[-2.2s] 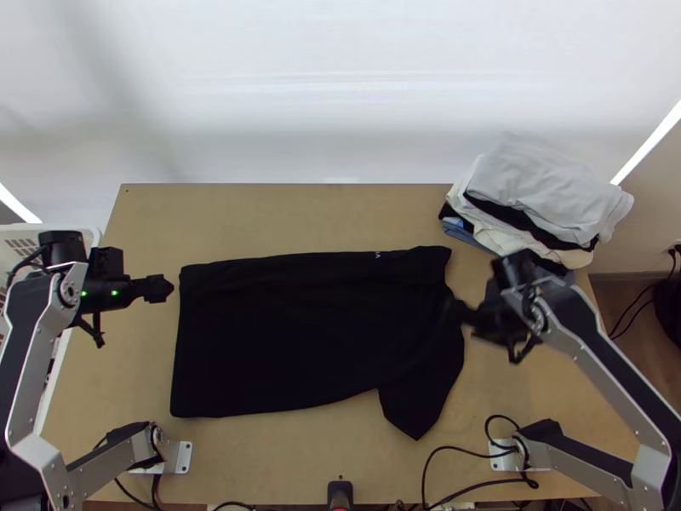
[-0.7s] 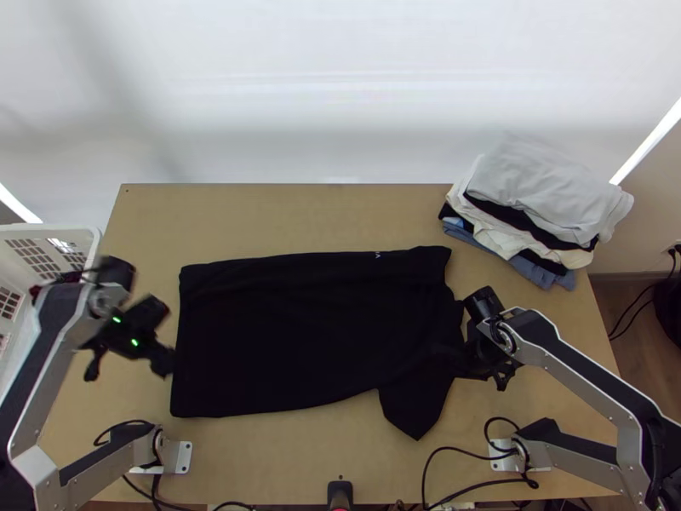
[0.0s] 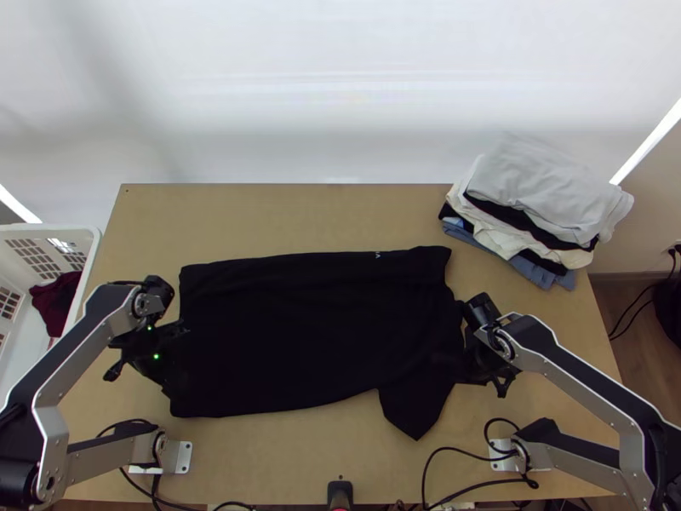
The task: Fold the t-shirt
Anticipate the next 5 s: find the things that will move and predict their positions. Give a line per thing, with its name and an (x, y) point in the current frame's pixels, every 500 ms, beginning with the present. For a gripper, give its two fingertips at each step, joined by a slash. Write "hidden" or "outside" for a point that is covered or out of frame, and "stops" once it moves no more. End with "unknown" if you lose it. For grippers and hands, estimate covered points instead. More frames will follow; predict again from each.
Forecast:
black t-shirt: (318, 334) (318, 334) (318, 334) (319, 333) (320, 330) (320, 330) (321, 329) (322, 324) (321, 312) (316, 298) (313, 289)
robot's left gripper: (174, 391)/(174, 391) (173, 414)/(173, 414) (181, 413)/(181, 413) (175, 401)/(175, 401) (177, 385)/(177, 385) (177, 386)/(177, 386) (175, 383)/(175, 383) (178, 366)/(178, 366) (175, 324)/(175, 324) (172, 300)/(172, 300) (175, 270)/(175, 270)
robot's right gripper: (450, 378)/(450, 378) (450, 378)/(450, 378) (451, 376)/(451, 376) (460, 372)/(460, 372) (454, 376)/(454, 376) (449, 385)/(449, 385) (443, 381)/(443, 381) (457, 371)/(457, 371) (448, 334)/(448, 334) (443, 278)/(443, 278) (426, 247)/(426, 247)

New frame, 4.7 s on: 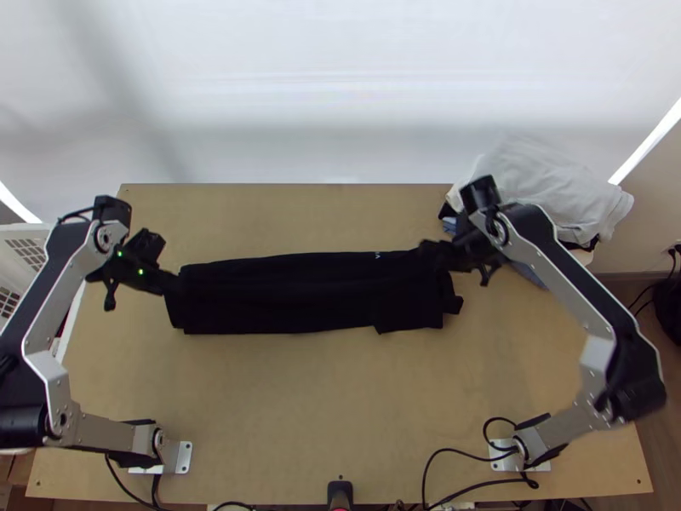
black t-shirt: (314, 293) (313, 288) (313, 286) (313, 286) (313, 286) (313, 286) (295, 286) (272, 285) (261, 283) (297, 279) (313, 279)
robot's left gripper: (172, 289)/(172, 289) (180, 269)/(180, 269) (185, 264)/(185, 264) (163, 261)/(163, 261) (169, 281)/(169, 281) (189, 284)/(189, 284) (214, 285)/(214, 285) (150, 283)/(150, 283) (190, 269)/(190, 269) (277, 260)/(277, 260) (330, 254)/(330, 254)
robot's right gripper: (436, 264)/(436, 264) (426, 242)/(426, 242) (429, 235)/(429, 235) (453, 196)/(453, 196) (454, 196)/(454, 196) (464, 177)/(464, 177) (470, 173)/(470, 173) stops

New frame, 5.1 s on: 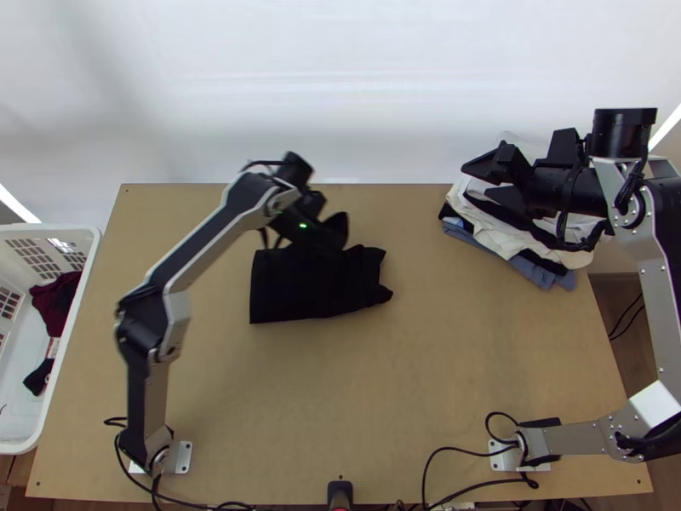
black t-shirt: (316, 279) (319, 282) (320, 282) (320, 282) (320, 282) (319, 283) (318, 283) (329, 270) (390, 202) (451, 134) (485, 130)
robot's left gripper: (342, 256)/(342, 256) (362, 237)/(362, 237) (272, 168)/(272, 168) (237, 170)/(237, 170) (223, 171)/(223, 171) (213, 171)/(213, 171) (209, 174)/(209, 174) (205, 173)/(205, 173) (196, 170)/(196, 170) (194, 169)/(194, 169) (190, 168)/(190, 168)
robot's right gripper: (473, 176)/(473, 176) (426, 229)/(426, 229) (383, 270)/(383, 270) (375, 280)/(375, 280) (377, 272)/(377, 272) (369, 272)/(369, 272) (371, 267)/(371, 267) (346, 275)/(346, 275) (373, 232)/(373, 232) (456, 103)/(456, 103) (535, 80)/(535, 80)

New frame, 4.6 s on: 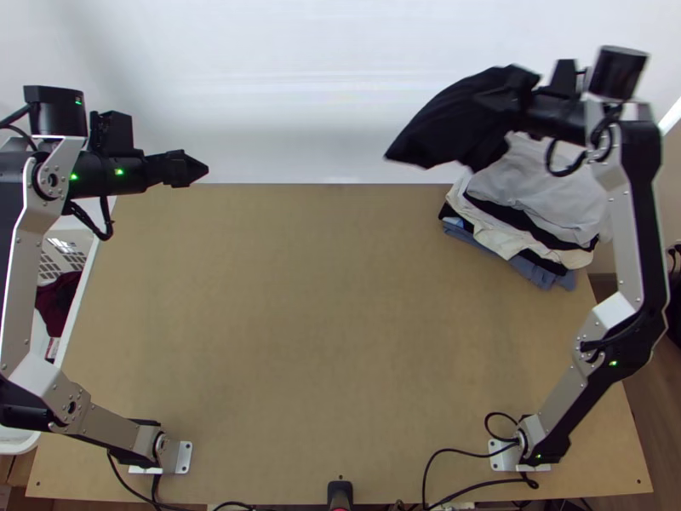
black t-shirt: (463, 120) (491, 132) (519, 144) (540, 156) (549, 169) (548, 176) (547, 179) stops
robot's left gripper: (192, 169)/(192, 169) (190, 168)/(190, 168) (190, 167)/(190, 167) (190, 166)/(190, 166) (189, 162)/(189, 162) (189, 162)/(189, 162) (181, 157)/(181, 157) (178, 156)/(178, 156) (179, 156)/(179, 156) (175, 151)/(175, 151) (118, 123)/(118, 123)
robot's right gripper: (475, 92)/(475, 92) (546, 82)/(546, 82) (566, 100)/(566, 100) (578, 128)/(578, 128) (616, 157)/(616, 157) (669, 126)/(669, 126) (581, 117)/(581, 117) (586, 154)/(586, 154) (623, 138)/(623, 138) (629, 158)/(629, 158) outside

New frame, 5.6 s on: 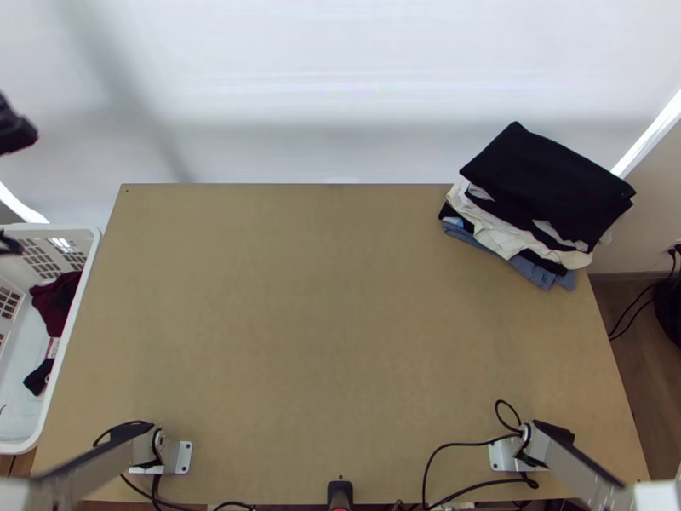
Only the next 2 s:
robot's left gripper: outside (19, 230)/(19, 230) (94, 295)/(94, 295) (115, 313)/(115, 313) (111, 315)/(111, 315)
robot's right gripper: outside (636, 178)/(636, 178) (550, 267)/(550, 267) (526, 305)/(526, 305) (526, 305)/(526, 305)

